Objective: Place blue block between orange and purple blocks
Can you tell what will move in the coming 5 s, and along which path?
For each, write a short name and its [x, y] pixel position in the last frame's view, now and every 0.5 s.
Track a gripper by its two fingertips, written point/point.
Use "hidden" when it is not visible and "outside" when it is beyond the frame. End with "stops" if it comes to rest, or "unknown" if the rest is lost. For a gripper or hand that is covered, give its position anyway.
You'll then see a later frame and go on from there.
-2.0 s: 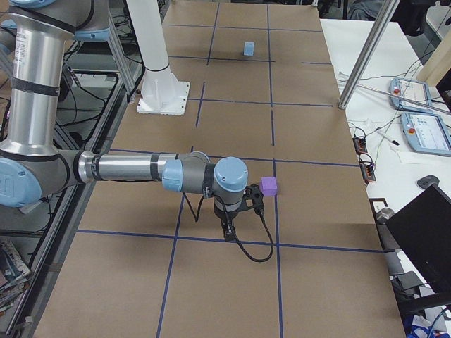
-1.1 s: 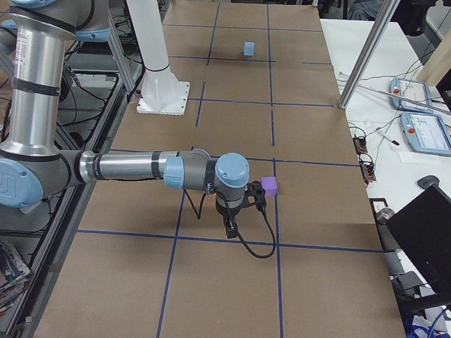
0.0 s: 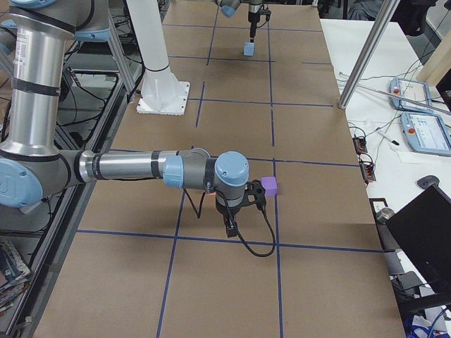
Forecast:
light blue block: [249, 49] [249, 49] [249, 49] [249, 55] [251, 68] [252, 81] [249, 87] [246, 92] [245, 96] stops
robot's left gripper: [254, 39]/[252, 45] [250, 47]/[249, 53] [249, 50]/[247, 57] [251, 53]/[249, 57] [256, 60]/[255, 66] [251, 86]/[251, 92] [245, 96]/[245, 103] [247, 92]/[247, 102] [259, 73]/[259, 82] [263, 41]/[261, 49] [259, 6]/[255, 12]
robot's right gripper: [225, 208]/[230, 232] [224, 208]/[229, 233] [224, 209]/[229, 233] [224, 209]/[228, 233] [224, 209]/[228, 233] [224, 209]/[228, 233] [223, 209]/[228, 234] [224, 209]/[228, 234] [224, 208]/[229, 233] [230, 198]/[234, 222] [247, 160]/[250, 181]

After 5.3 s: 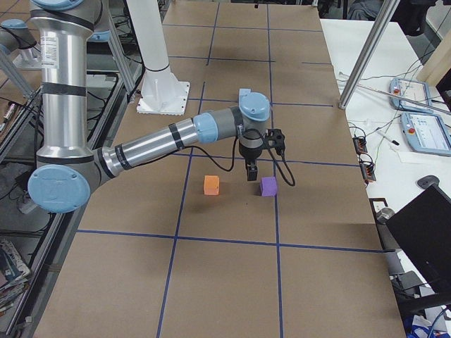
light blue block: [245, 96] [245, 96] [245, 96] [245, 96] [245, 96] [245, 96] [251, 96] [250, 126] [249, 155] [247, 175] [244, 180]
robot's left gripper: outside/[249, 0] outside stops
robot's right gripper: [253, 136]/[256, 154] [248, 101]/[249, 115] [249, 84]/[248, 95] [249, 85]/[248, 94] [247, 93]/[246, 102] [246, 96]/[246, 103] [252, 95]/[251, 101] [259, 117]/[261, 125] [255, 155]/[258, 165] [243, 177]/[245, 188] [242, 175]/[242, 192]

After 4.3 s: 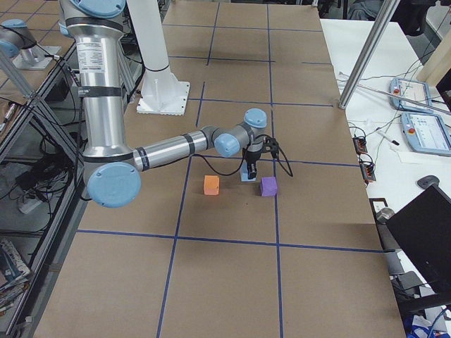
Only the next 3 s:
light blue block: [248, 173] [245, 178] [242, 183] [240, 187] hidden hidden hidden
robot's right gripper: [247, 171]/[249, 182] [242, 179]/[242, 191] [243, 170]/[244, 187] [246, 180]/[249, 199] [234, 200]/[238, 224] [225, 206]/[228, 230] [225, 206]/[228, 230]

